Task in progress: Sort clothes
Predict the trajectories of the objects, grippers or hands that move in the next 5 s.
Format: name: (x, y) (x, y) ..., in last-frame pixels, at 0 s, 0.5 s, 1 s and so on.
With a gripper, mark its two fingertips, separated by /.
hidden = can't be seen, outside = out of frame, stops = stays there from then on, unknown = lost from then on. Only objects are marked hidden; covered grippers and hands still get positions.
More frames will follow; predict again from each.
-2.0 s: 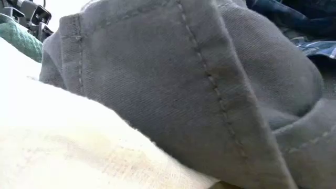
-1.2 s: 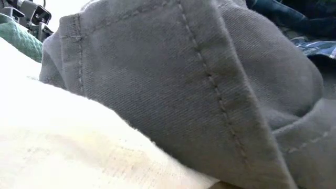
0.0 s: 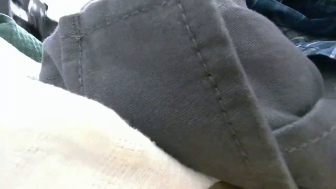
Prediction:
green garment: (18, 46) (18, 46) (18, 46) (18, 46) (18, 46) (29, 29) (8, 13) hidden hidden hidden hidden
left gripper: (68, 41)/(76, 35) (73, 33)/(91, 28) (65, 35)/(93, 30) (37, 49)/(77, 46) (34, 59)/(57, 57) outside outside outside outside outside outside

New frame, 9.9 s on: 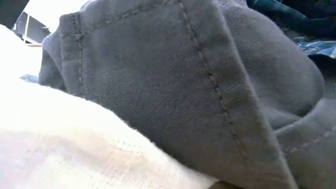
blue plaid garment: (297, 32) (297, 32) (299, 37) (297, 33) (286, 15) (236, 8) (276, 21) stops

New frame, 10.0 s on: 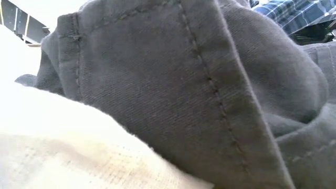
blue plaid garment: (276, 22) (276, 22) (276, 22) (276, 13) (273, 8) (273, 8) (273, 8) (273, 8) (278, 11) (256, 23) hidden

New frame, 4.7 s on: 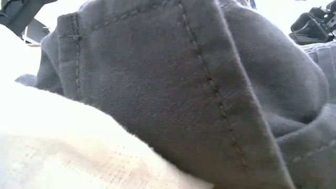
blue plaid garment: (239, 29) hidden hidden hidden hidden hidden hidden hidden (223, 46) (224, 50) (226, 60)
gray trousers: (205, 91) (205, 91) (205, 91) (205, 91) (205, 91) (205, 91) (207, 86) (227, 67) hidden (206, 15) (247, 27)

